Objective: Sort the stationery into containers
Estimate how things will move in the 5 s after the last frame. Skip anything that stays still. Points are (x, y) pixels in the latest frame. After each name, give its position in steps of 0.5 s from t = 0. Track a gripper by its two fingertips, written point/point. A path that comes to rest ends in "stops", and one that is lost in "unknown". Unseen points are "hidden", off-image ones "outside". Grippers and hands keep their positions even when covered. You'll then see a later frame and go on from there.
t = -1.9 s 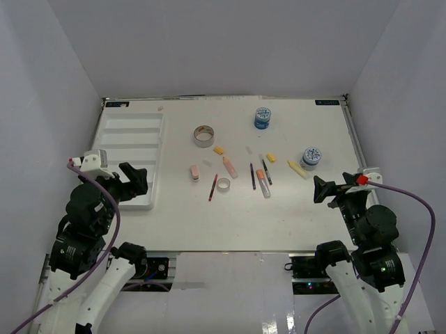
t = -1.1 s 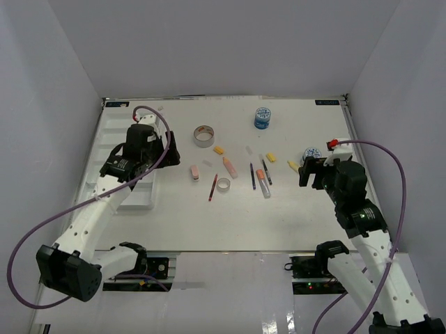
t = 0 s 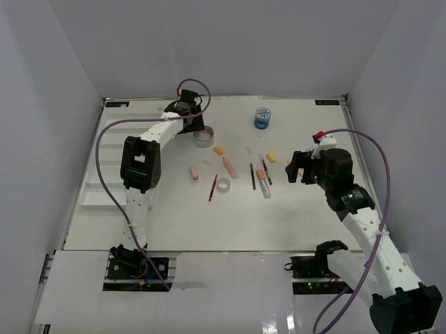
large tape roll: (203, 136) (202, 135) (194, 138) (141, 146) (120, 162) (111, 169) stops
robot's left gripper: (186, 131)/(199, 129) (192, 132)/(194, 132) (189, 137)/(189, 137) (130, 150)/(130, 150) (109, 169)/(109, 169) (101, 176)/(101, 176) (95, 183)/(106, 169) (118, 148)/(136, 135) (208, 164)/(226, 165) (217, 178)/(225, 179) (216, 181)/(222, 182)
robot's right gripper: (287, 168)/(308, 166) (287, 170)/(309, 168) (288, 170)/(309, 167) (285, 173)/(306, 169) (283, 175)/(304, 169) (283, 175)/(304, 169) (282, 177)/(303, 171) stops

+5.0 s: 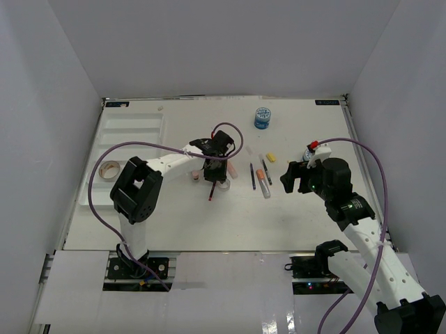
small clear tape roll: (224, 185) (224, 184) (202, 173) (157, 165) (136, 172) (136, 177) hidden hidden hidden hidden hidden
pale blue jar with patterned lid: (311, 159) (311, 159) (311, 159) (311, 159) (311, 159) hidden (311, 159) (311, 159) (311, 159) (279, 175) (234, 197)
red pen: (213, 187) (208, 186) (202, 185) stops
robot's left gripper: (216, 181)/(222, 182) (217, 185)/(220, 185) (214, 177)/(216, 178) (144, 163)/(145, 163) (129, 178)/(133, 176) (127, 178)/(141, 168) (149, 167)/(171, 162) (151, 172)/(172, 168) (151, 171)/(172, 168) (151, 169)/(173, 166) (152, 164)/(174, 161)
robot's right gripper: (281, 177)/(302, 173) (281, 178)/(302, 173) (281, 178)/(302, 174) (281, 178)/(302, 173) (281, 178)/(302, 173) (286, 175)/(308, 174) (298, 158)/(321, 163) (302, 158)/(323, 163) (305, 154)/(321, 158) (259, 156)/(275, 150) (220, 202)/(230, 188)

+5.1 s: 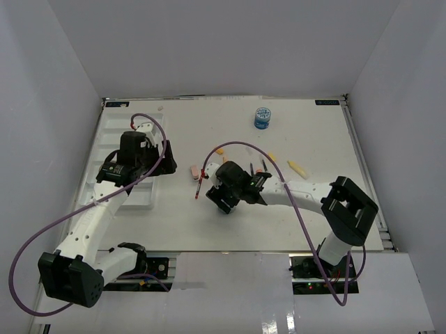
pale blue jar with patterned lid: (226, 201) (226, 201) (226, 201) (227, 202) (229, 202) (228, 202) (228, 202) (227, 201) (212, 185) (153, 112) (124, 111)
robot's left gripper: (153, 167)/(175, 165) (161, 170)/(182, 168) (201, 178)/(222, 184) (214, 190)/(235, 198) (220, 191)/(241, 200) (216, 189)/(237, 197) (218, 190)/(239, 198) (220, 193)/(237, 199) (207, 178)/(224, 181) (137, 100)/(154, 94) (109, 115)/(124, 108)
robot's right gripper: (220, 205)/(229, 191) (223, 198)/(236, 180) (272, 179)/(296, 171) (283, 179)/(308, 175) (284, 180)/(308, 177) (282, 181)/(306, 177) (282, 181)/(306, 177) (281, 182)/(305, 178) (278, 184)/(302, 180) (266, 186)/(288, 178) (253, 190)/(273, 181)

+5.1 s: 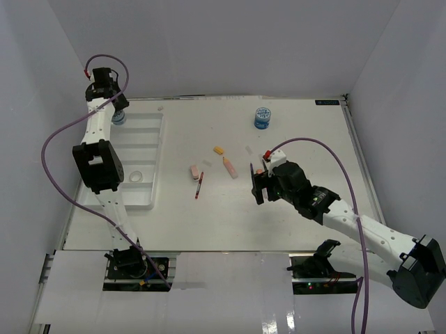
blue jar with patterned lid: (262, 118) (262, 118) (262, 118) (262, 118) (262, 118) (262, 118) (262, 118) (262, 119) (260, 129) (230, 173) hidden
robot's left gripper: (107, 114)/(121, 107) (106, 116)/(120, 109) (106, 120)/(119, 112) (105, 121)/(122, 111) (137, 121)/(157, 114) (164, 168)/(185, 166) (164, 165)/(185, 164) (164, 165)/(185, 164) (163, 165)/(183, 164) (162, 164)/(183, 163) (165, 168)/(185, 166)
robot's right gripper: (252, 191)/(272, 181) (250, 193)/(269, 183) (249, 194)/(267, 184) (249, 192)/(268, 182) (264, 140)/(286, 137) (256, 124)/(274, 119) (255, 122)/(273, 117) (255, 121)/(270, 116) (253, 129)/(266, 123) (221, 173)/(231, 161) (218, 200)/(230, 182)

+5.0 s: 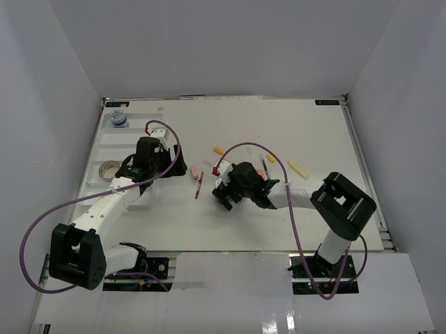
blue jar with patterned lid: hidden (224, 189) (224, 189) (219, 180) (203, 153) (182, 135) (156, 123) (142, 116) stops
robot's left gripper: (165, 168)/(186, 167) (191, 169)/(211, 173) (213, 176)/(233, 184) (214, 181)/(232, 189) (213, 169)/(229, 175) (149, 111)/(166, 108) (132, 116)/(148, 112) (131, 113)/(146, 109) (132, 120)/(146, 116) (130, 118)/(149, 112) (176, 133)/(198, 129)
robot's right gripper: (219, 200)/(230, 183) (241, 184)/(258, 169) (269, 185)/(291, 178) (271, 185)/(294, 178) (271, 185)/(293, 178) (265, 191)/(286, 183) (261, 195)/(280, 186) (259, 197)/(279, 188) (259, 198)/(278, 188) (259, 197)/(278, 187) (261, 194)/(281, 185)

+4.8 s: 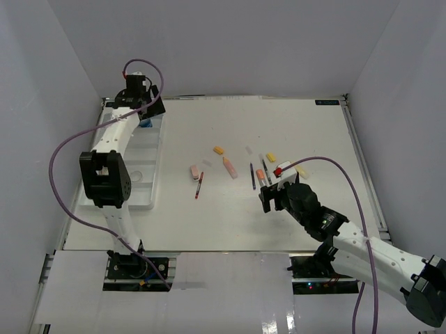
pink eraser: (194, 173) (194, 173) (194, 173) (191, 172) (169, 173) (130, 182) (117, 192) (118, 193) hidden hidden hidden
robot's left gripper: (140, 117)/(161, 111) (184, 167)/(203, 163) (188, 174)/(202, 171) (192, 172)/(197, 171) (174, 166)/(179, 163) (123, 186)/(126, 181) (112, 193)/(114, 188) (114, 199)/(118, 185) (112, 193)/(120, 172) (137, 157)/(155, 146) (171, 161)/(189, 159)

